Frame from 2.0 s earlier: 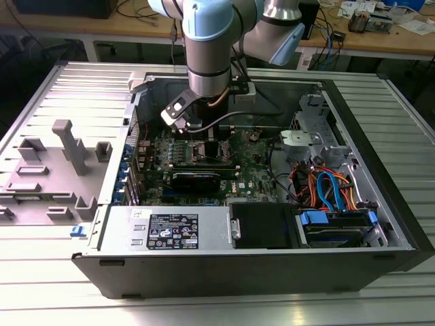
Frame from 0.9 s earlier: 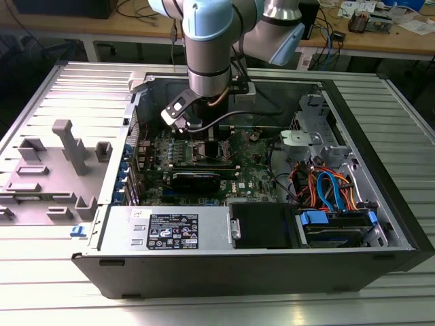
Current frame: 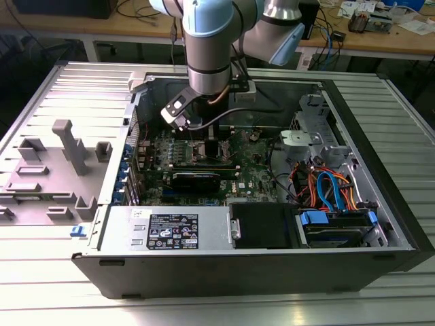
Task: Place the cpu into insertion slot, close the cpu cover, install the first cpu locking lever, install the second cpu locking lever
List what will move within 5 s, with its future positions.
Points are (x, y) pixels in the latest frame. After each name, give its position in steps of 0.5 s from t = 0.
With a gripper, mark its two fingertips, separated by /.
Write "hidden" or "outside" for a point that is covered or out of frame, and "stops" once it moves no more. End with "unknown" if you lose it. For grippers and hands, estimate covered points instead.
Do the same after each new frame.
gripper: (212, 160)/(211, 145) (212, 158)/(211, 143) (213, 155)/(212, 141) (213, 151)/(212, 146) (212, 148)/(212, 148) (212, 148)/(212, 148) (212, 148)/(212, 148) (212, 148)/(212, 148) (213, 144)/(213, 144) (213, 140)/(213, 140) (213, 138)/(213, 138)

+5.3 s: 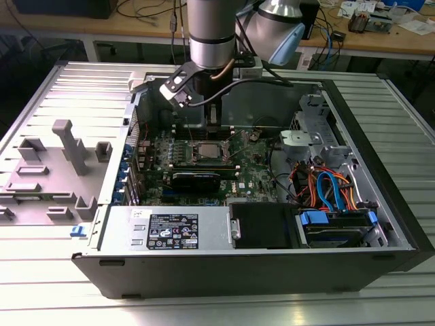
gripper: (213, 138)/(213, 138) (213, 137)/(213, 137) (213, 135)/(213, 134) (214, 134)/(214, 134) (220, 134)/(220, 134) (226, 135)/(226, 134) (232, 135)/(232, 135) (236, 135)/(236, 135) (241, 135)/(241, 135) (244, 135)/(244, 135) (247, 135)/(247, 135)

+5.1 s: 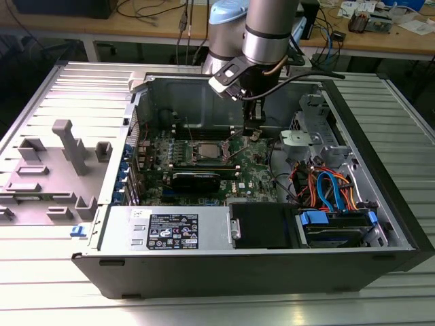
gripper: (247, 135)/(247, 135) (249, 135)/(249, 135) (253, 135)/(253, 135) (255, 135)/(255, 135) (255, 138)/(255, 137) (255, 139)/(255, 139) (255, 140)/(255, 140) (255, 140)/(255, 140) (255, 140)/(255, 140) (255, 141)/(255, 141) (251, 141)/(251, 141)

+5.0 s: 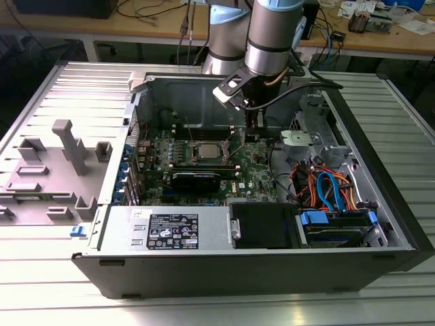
metal CPU socket cover: (235, 143) (233, 142) (232, 141) (230, 141) (229, 140) stops
gripper: (251, 141)/(251, 141) (245, 141)/(245, 141) (240, 141)/(240, 141) (238, 141)/(238, 141) stops

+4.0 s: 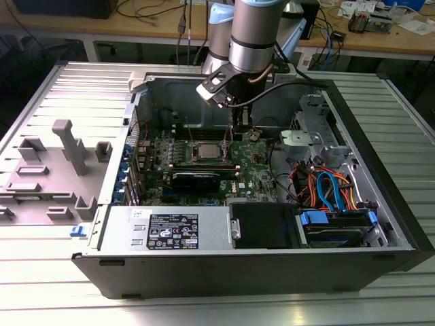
metal CPU socket cover: (228, 139) (227, 139) (225, 139) (224, 139) (220, 142) (209, 150) stops
gripper: (237, 140)/(237, 139) (236, 140)/(236, 140) (235, 141)/(235, 140) (234, 141)/(234, 141) (231, 142)/(231, 142) (229, 142)/(229, 142) (227, 142)/(227, 142) (218, 143)/(218, 143) (209, 145)/(209, 145) (203, 146)/(203, 146) (198, 150)/(198, 150)

